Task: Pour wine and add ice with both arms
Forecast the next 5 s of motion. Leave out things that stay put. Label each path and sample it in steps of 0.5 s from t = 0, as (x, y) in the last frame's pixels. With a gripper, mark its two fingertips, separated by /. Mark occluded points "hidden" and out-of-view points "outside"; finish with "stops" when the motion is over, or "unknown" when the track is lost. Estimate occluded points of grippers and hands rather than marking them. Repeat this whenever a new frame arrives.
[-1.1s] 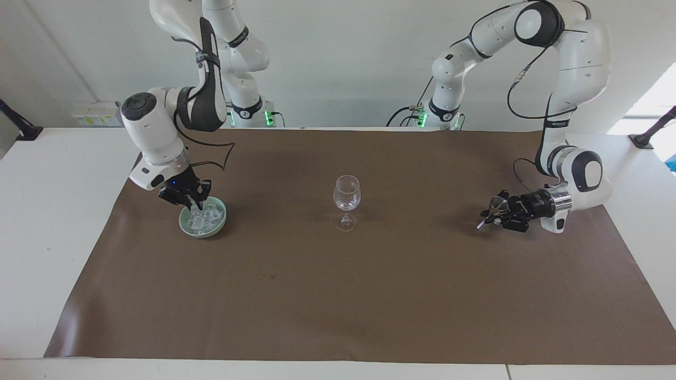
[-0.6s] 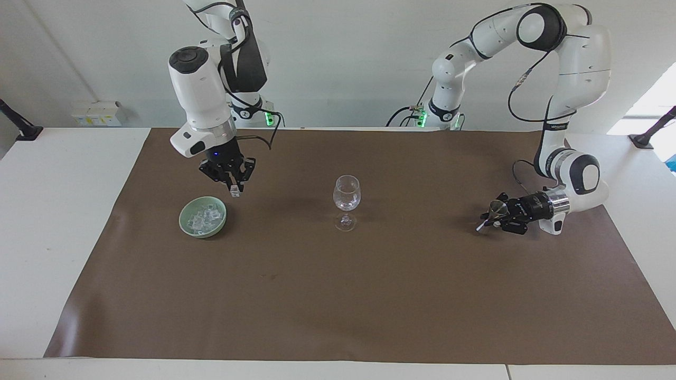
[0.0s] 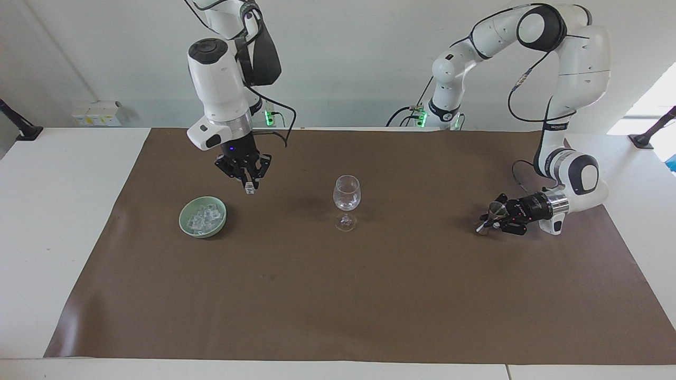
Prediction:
clear ice cube: (250, 188) (290, 185) (332, 177) (344, 180) (346, 185) (347, 187) (348, 193) (348, 201) stops
robot's left gripper: (485, 227)/(482, 221) (485, 227)/(482, 221) (487, 230)/(480, 217) (494, 235)/(481, 210) (500, 234)/(486, 210) (512, 231)/(499, 208) (522, 227)/(509, 205) (529, 224)/(517, 203) (533, 220)/(523, 200) (529, 214)/(524, 194) (514, 206)/(518, 188)
robot's right gripper: (280, 185)/(288, 185) (321, 176)/(328, 176) (340, 178)/(347, 177) (345, 181)/(352, 181) (346, 185)/(353, 185) (347, 186)/(354, 185) (345, 186)/(356, 185) (341, 185)/(359, 184) (332, 182)/(362, 180) (284, 177)/(318, 179) (243, 165)/(278, 169)

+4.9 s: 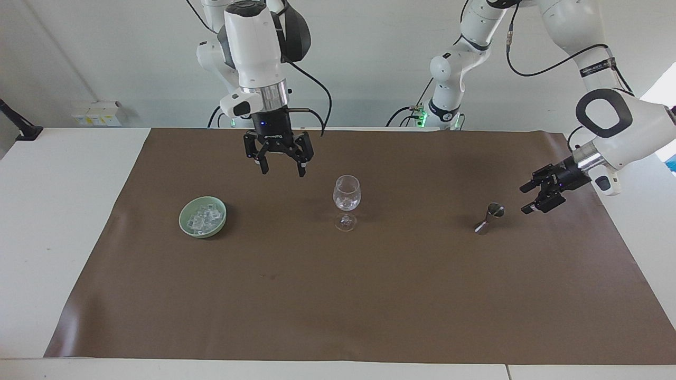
robot's left gripper: (519, 208)/(521, 189) (511, 202)/(521, 185) (510, 199)/(523, 183) (498, 188)/(517, 175) (503, 177)/(529, 170) (517, 159)/(549, 157) (529, 147)/(563, 145) (531, 141)/(567, 140) (524, 136)/(560, 136) (524, 131)/(561, 131) (525, 130)/(561, 130)
robot's right gripper: (251, 168)/(285, 171) (219, 158)/(253, 163) (181, 153)/(217, 158) (159, 137)/(197, 142) (152, 135)/(190, 139) (150, 135)/(187, 141) (155, 135)/(192, 140) stops

